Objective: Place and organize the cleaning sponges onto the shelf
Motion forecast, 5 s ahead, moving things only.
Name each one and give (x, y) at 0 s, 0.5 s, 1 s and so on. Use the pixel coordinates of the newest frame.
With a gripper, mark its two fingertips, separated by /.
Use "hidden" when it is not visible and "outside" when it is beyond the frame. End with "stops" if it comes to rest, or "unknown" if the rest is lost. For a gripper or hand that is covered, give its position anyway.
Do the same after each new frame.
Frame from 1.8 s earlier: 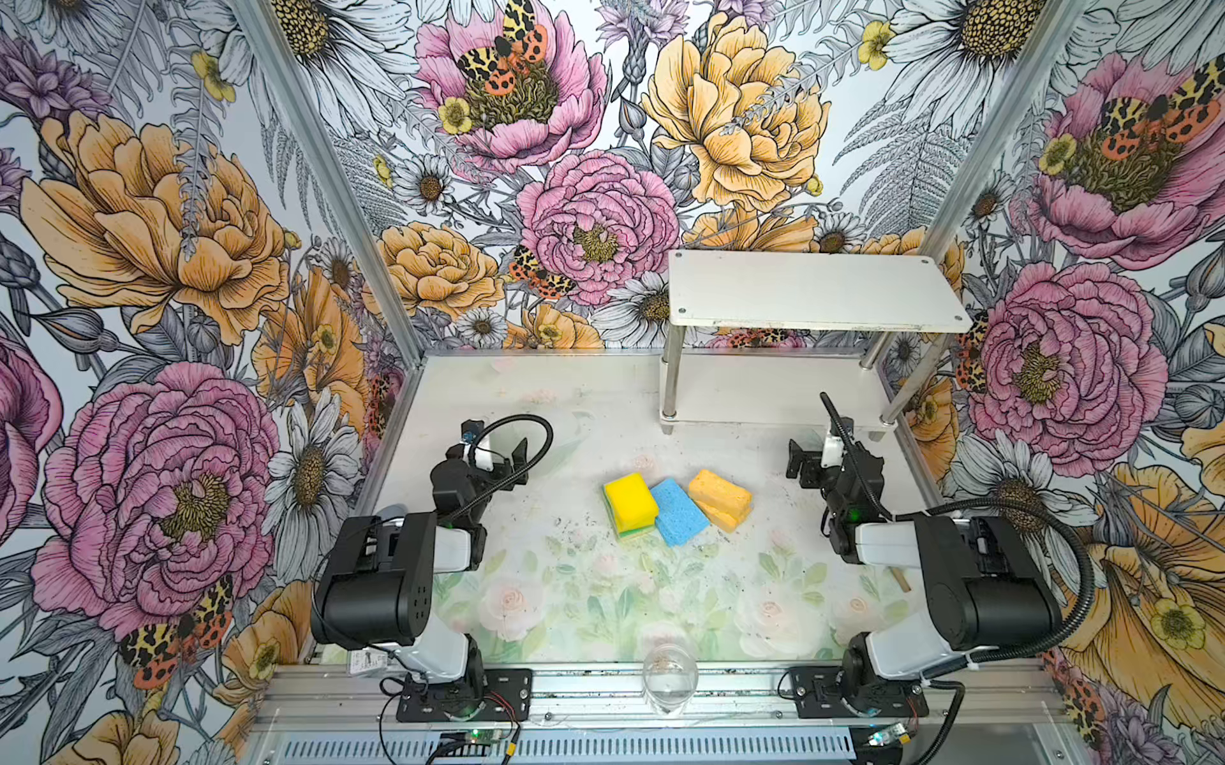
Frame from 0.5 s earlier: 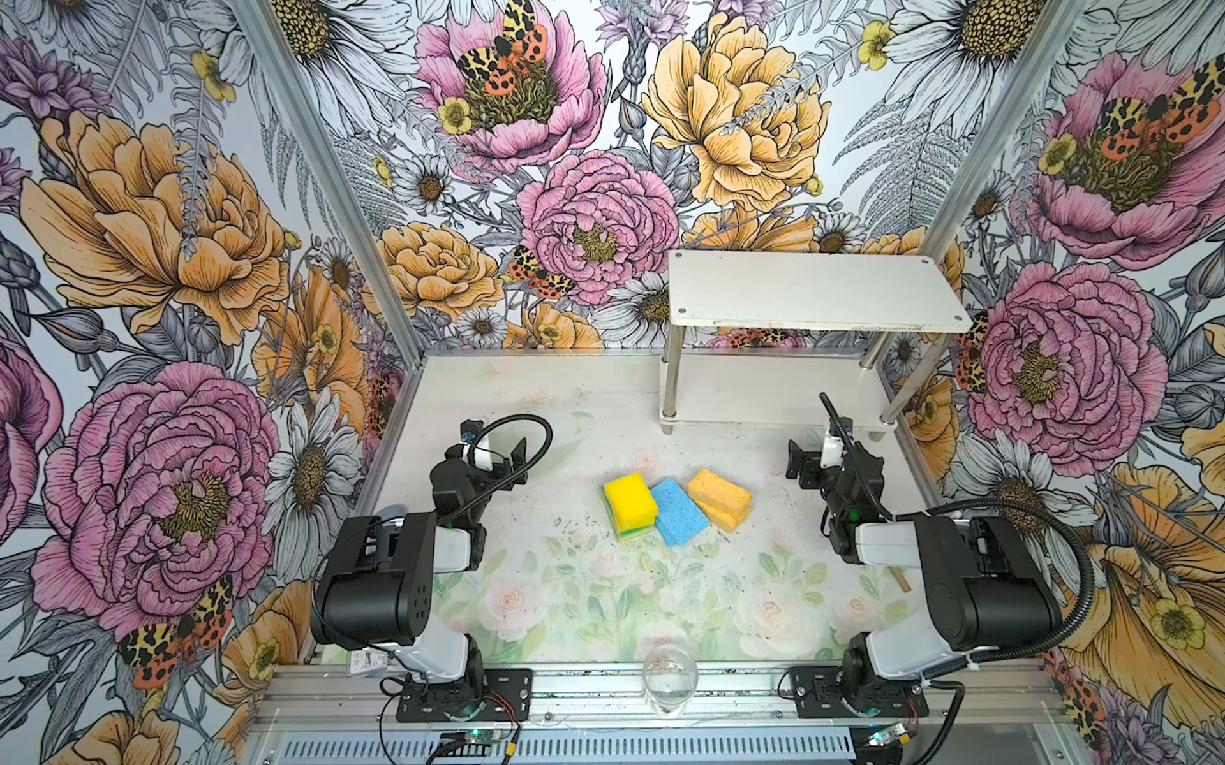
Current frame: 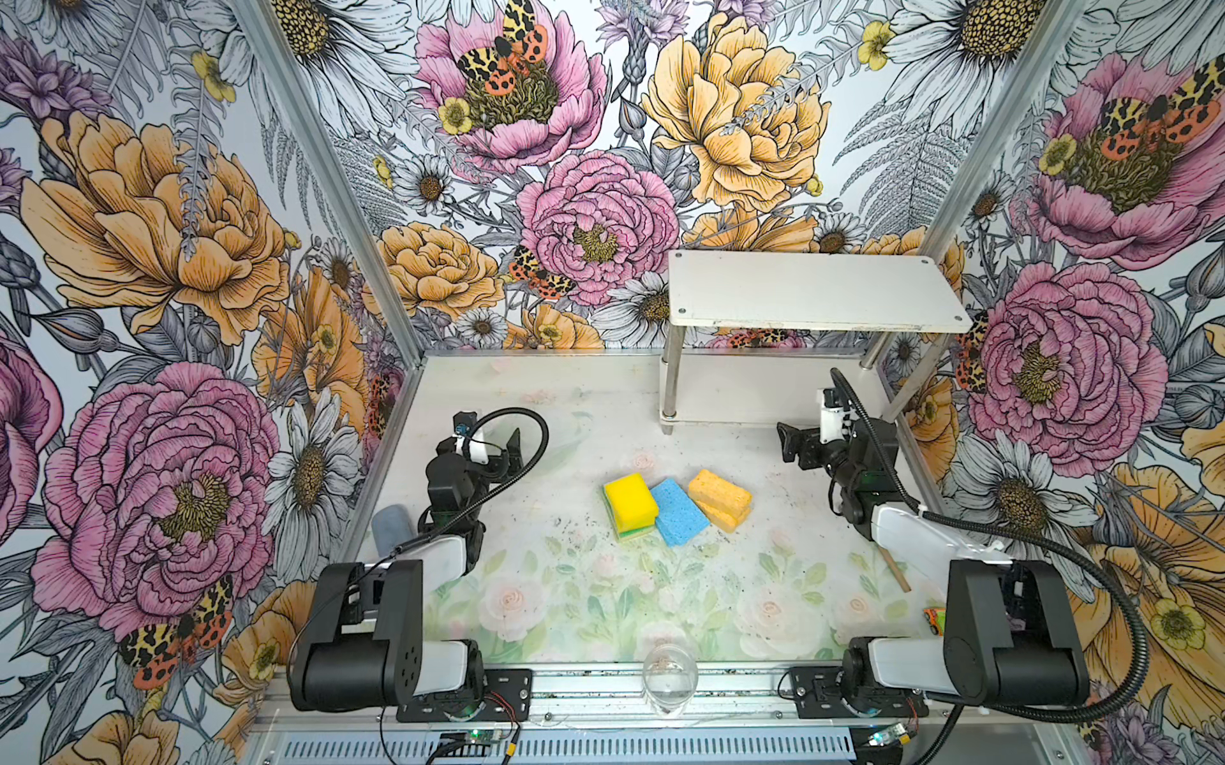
orange sponge: (720, 495) (720, 495) (720, 495) (720, 495) (720, 495) (720, 495) (720, 495) (719, 495) (719, 491) (722, 482) (731, 466)
robot's left gripper: (471, 430)/(519, 432) (488, 424)/(537, 426) (535, 459)/(580, 456) (536, 469)/(579, 462) (537, 473)/(581, 466) stops
robot's right gripper: (778, 425)/(822, 419) (740, 451)/(776, 435) (713, 482)/(742, 459) (704, 488)/(735, 467) (705, 504)/(736, 482) (707, 506)/(737, 481) (708, 505)/(736, 481) (714, 510)/(740, 487) (718, 507)/(738, 491) (720, 499)/(737, 487) (731, 484)/(748, 475)

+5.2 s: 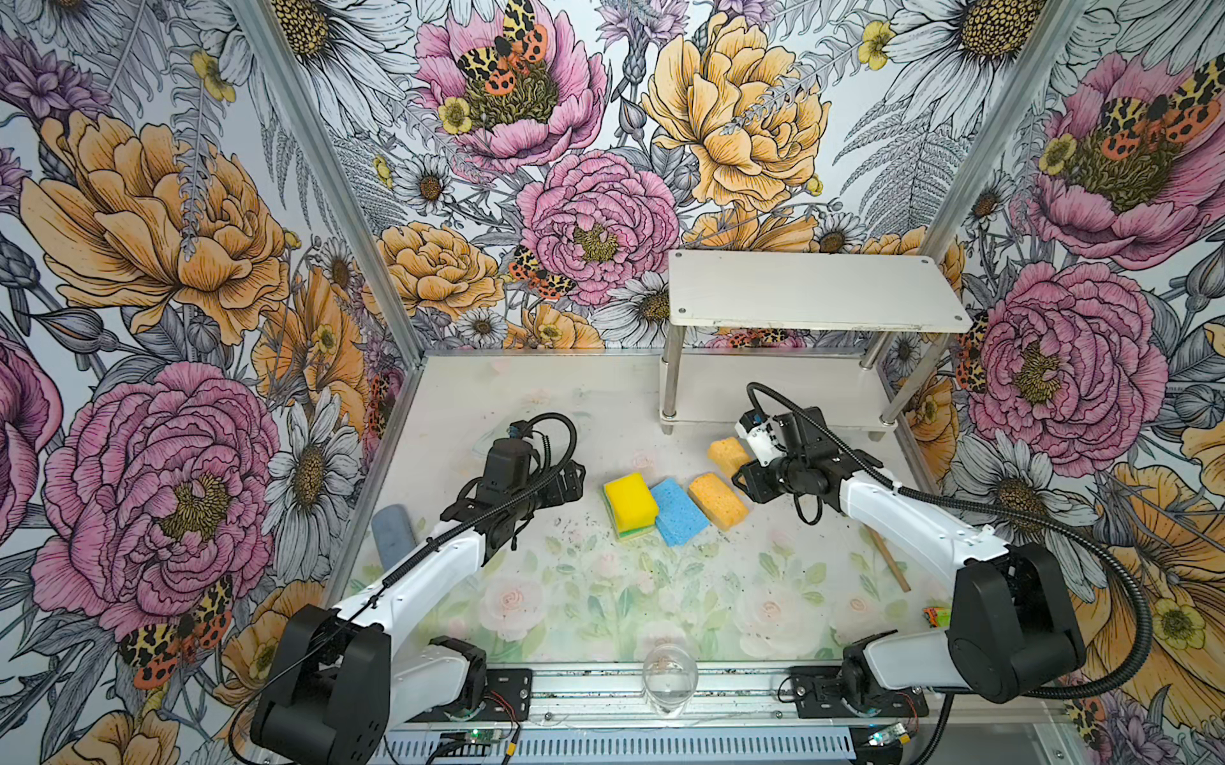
orange sponge: (737, 459) (752, 453) (787, 438) (822, 422) (850, 405) (850, 392) stops
robot's right gripper: (734, 481)/(751, 473) (747, 475)/(765, 469) (793, 450)/(814, 448) (824, 441)/(845, 441) (841, 425)/(862, 426) (844, 412)/(865, 413) stops

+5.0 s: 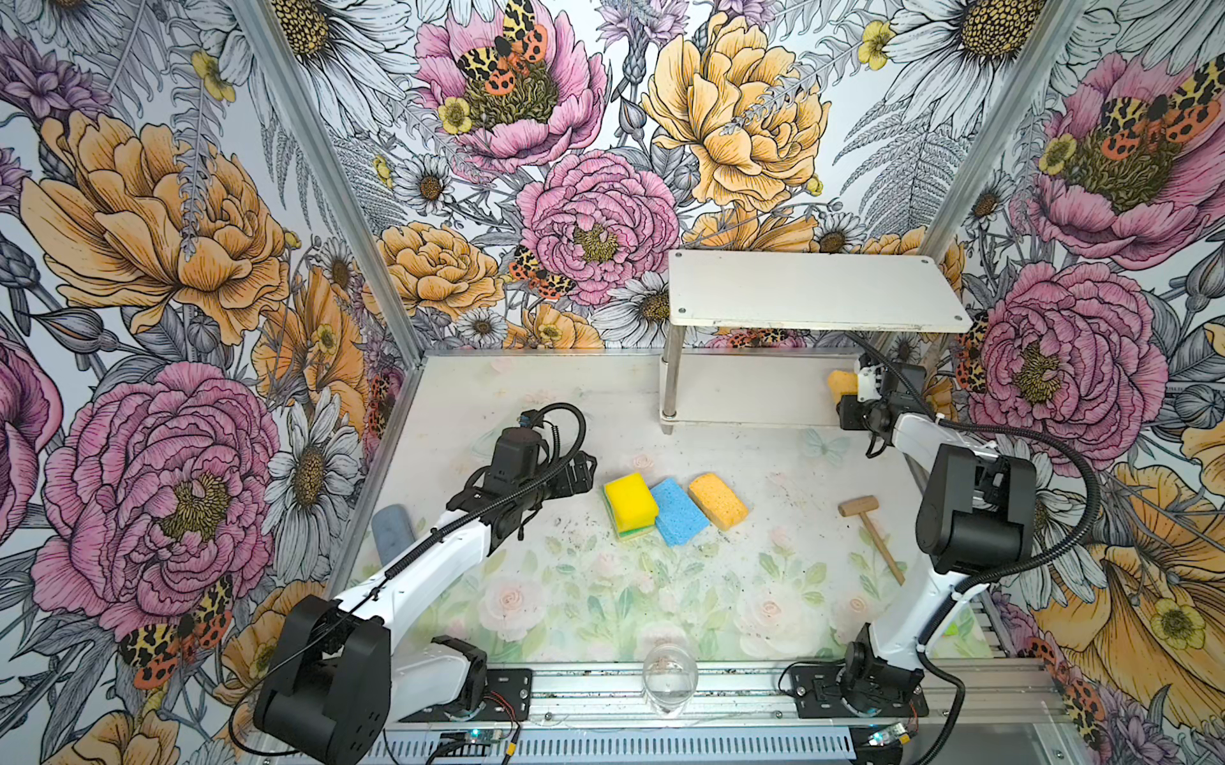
robot's right gripper: (838, 407)/(858, 408) (838, 406)/(857, 406) (838, 405)/(857, 405) (838, 405)/(857, 405) (834, 407)/(859, 407) (833, 407)/(860, 407) (837, 406)/(866, 405) (817, 424)/(848, 424) (734, 470)/(762, 464) (712, 514)/(744, 505) (714, 511)/(750, 502)

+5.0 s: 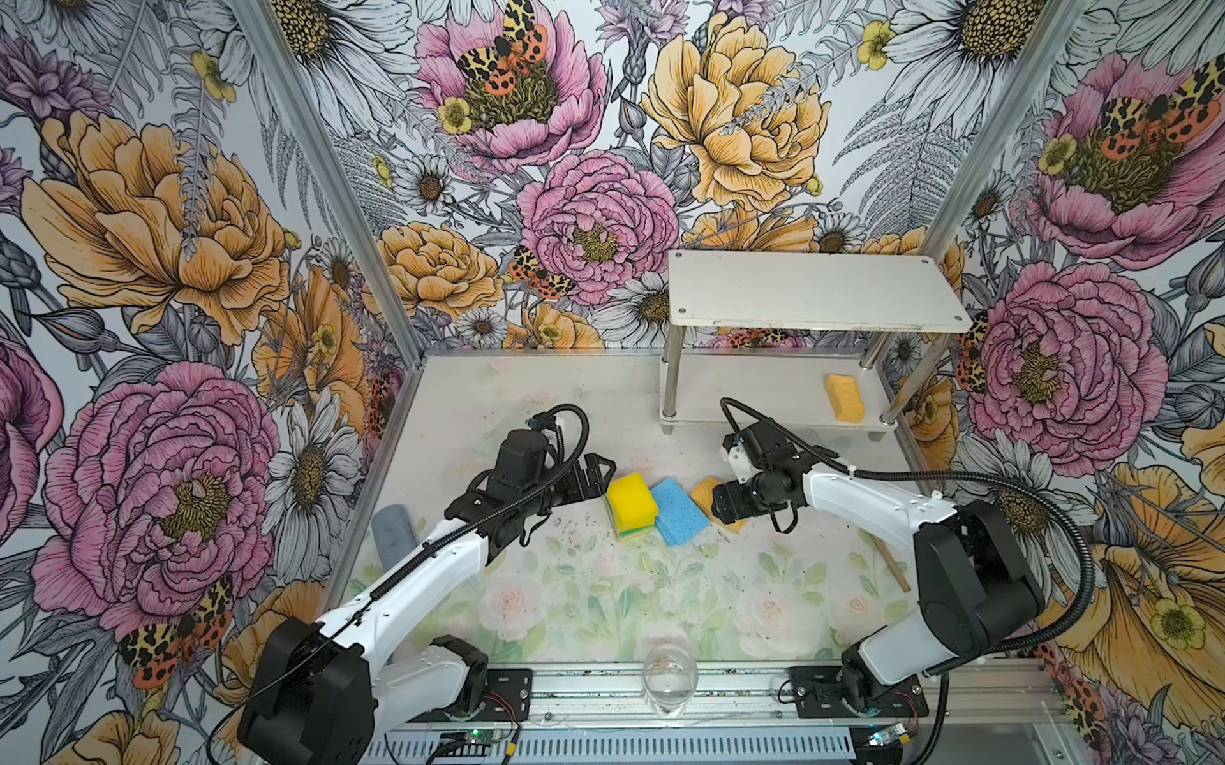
orange sponge: (716, 501) (716, 501) (716, 501) (716, 501) (716, 499) (726, 492) (747, 484) (780, 451) (799, 421) (811, 394) (809, 392)
robot's right gripper: (714, 511)/(750, 502) (720, 512)/(755, 496) (719, 521)/(748, 497) (720, 525)/(748, 501) (724, 521)/(748, 502) (727, 515)/(749, 504) (746, 504)/(770, 498) (774, 483)/(800, 481) (805, 438)/(833, 441) (805, 413)/(832, 418) (803, 412)/(829, 417)

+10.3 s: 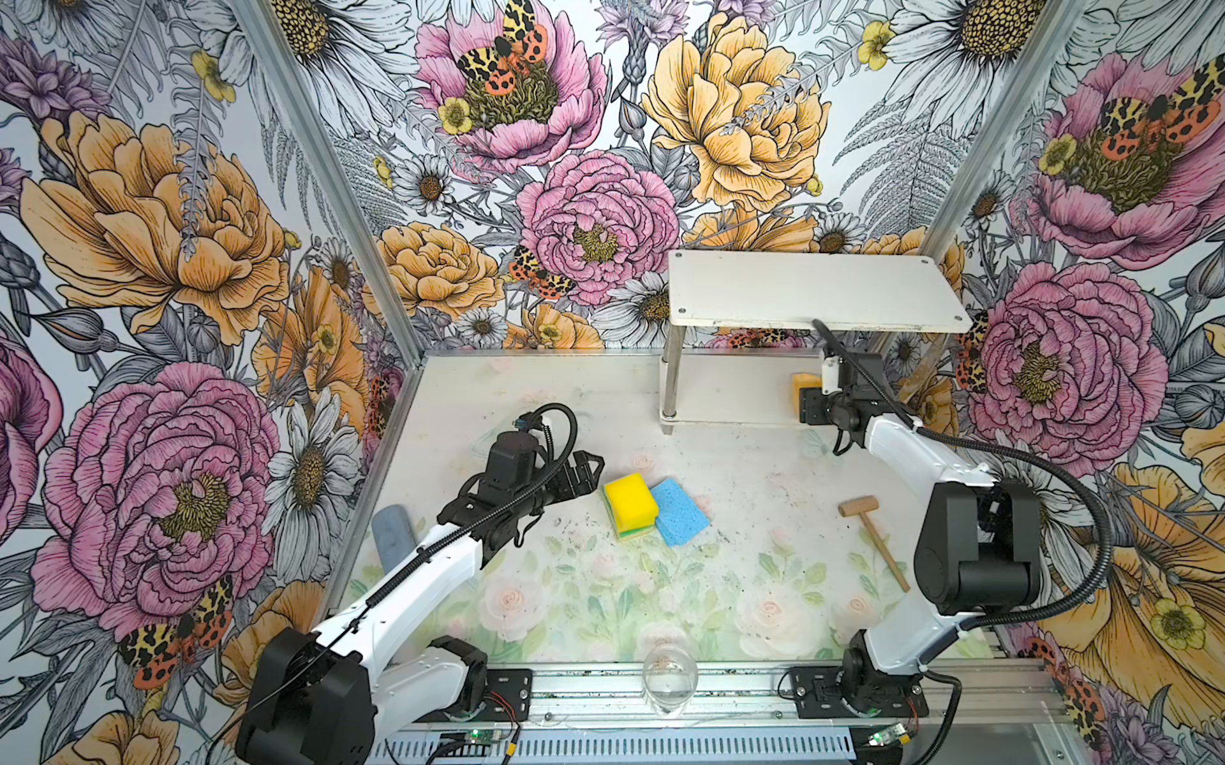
blue sponge: (676, 511) (676, 511) (676, 511) (676, 511) (676, 511) (676, 511) (676, 511) (676, 509) (679, 504) (697, 492) (710, 484)
robot's right gripper: (802, 400)/(837, 399) (756, 431)/(789, 425) (709, 487)/(742, 474) (681, 518)/(714, 497) (670, 524)/(704, 502) (666, 523)/(699, 501) (662, 526)/(695, 503) (666, 528)/(699, 507) (676, 522)/(704, 506) (691, 511)/(718, 500) (707, 495)/(734, 488)

